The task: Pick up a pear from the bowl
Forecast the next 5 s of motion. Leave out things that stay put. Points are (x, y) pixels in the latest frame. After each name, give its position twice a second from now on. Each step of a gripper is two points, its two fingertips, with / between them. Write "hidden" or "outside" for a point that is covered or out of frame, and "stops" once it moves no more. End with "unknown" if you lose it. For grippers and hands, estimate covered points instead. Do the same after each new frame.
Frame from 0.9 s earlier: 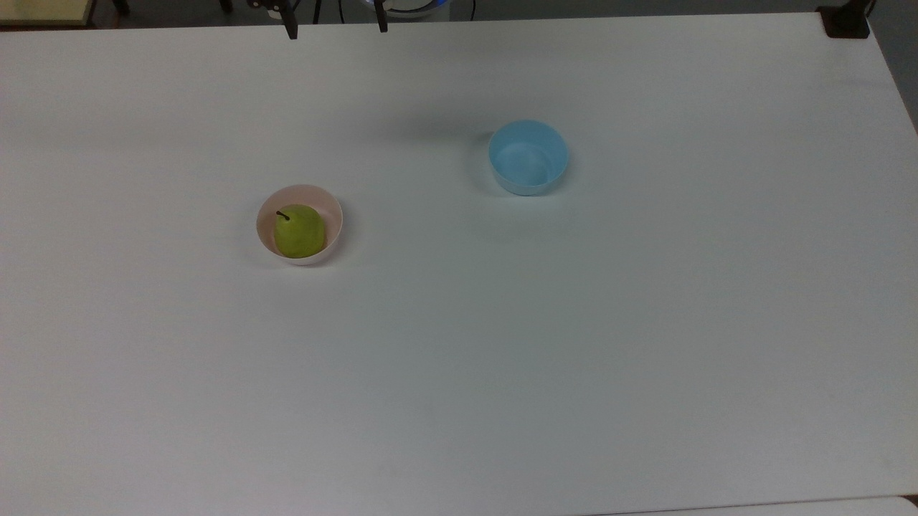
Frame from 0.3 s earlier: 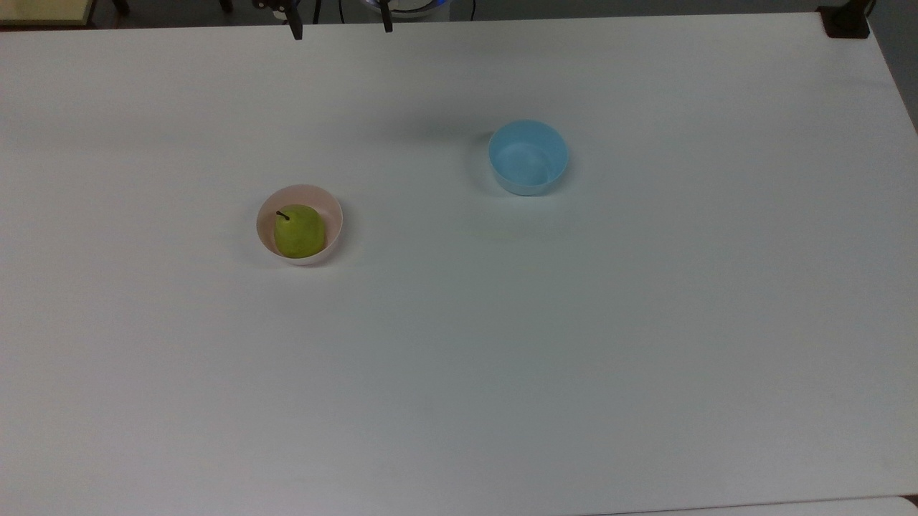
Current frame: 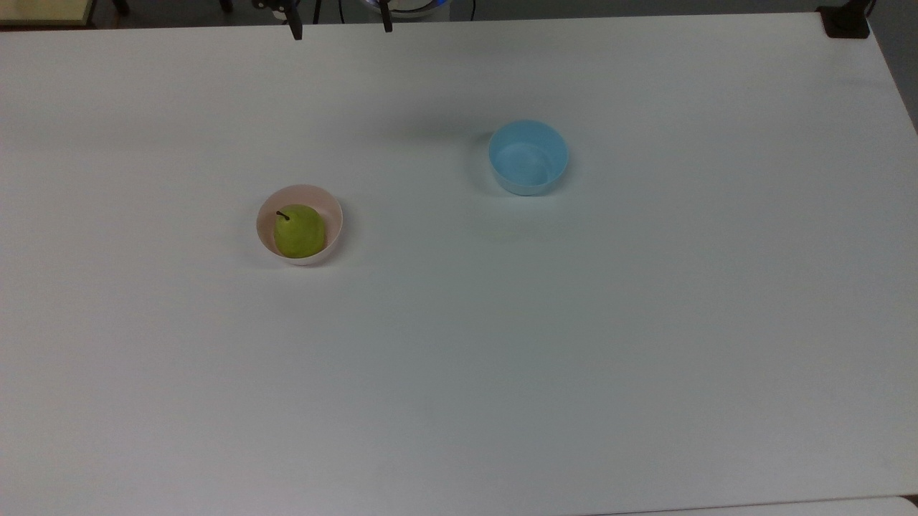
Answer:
green pear: (300, 231) (300, 231) (300, 231) (300, 231) (300, 231) (300, 231) (300, 231) (297, 228) (261, 183) (187, 160) (105, 139)
gripper: (302, 33)/(384, 25) (293, 44)/(373, 27) (272, 88)/(353, 76) (282, 173)/(356, 160) (279, 208)/(348, 198) (267, 236)/(330, 230) (281, 236)/(317, 233) (278, 232)/(314, 229) (235, 182)/(277, 180) (160, 160)/(204, 161) (76, 138)/(118, 136)

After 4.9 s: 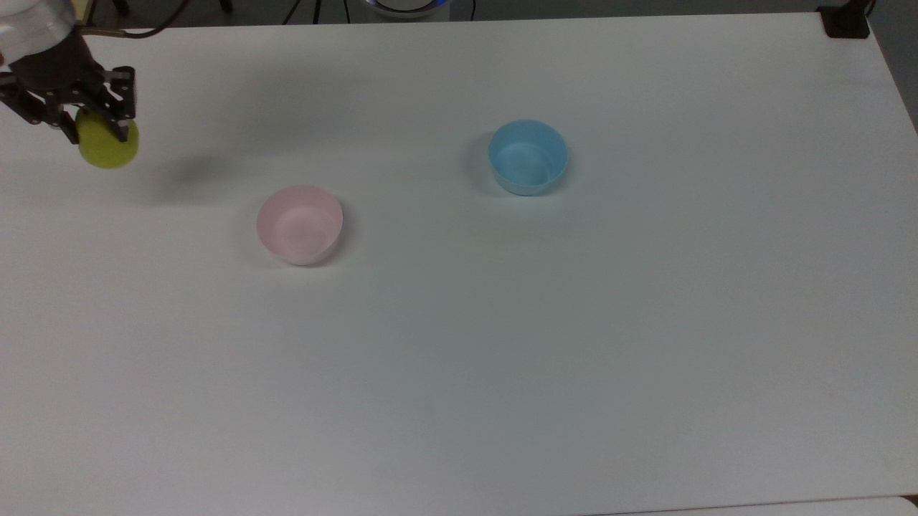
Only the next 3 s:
green pear: (106, 136) (95, 158) (105, 188) (109, 202) stops
gripper: (82, 140)/(124, 137) (70, 160)/(108, 159) (83, 195)/(118, 195) (74, 201)/(127, 204) (58, 167)/(132, 167) (138, 58)/(223, 52) (279, 35)/(362, 28)

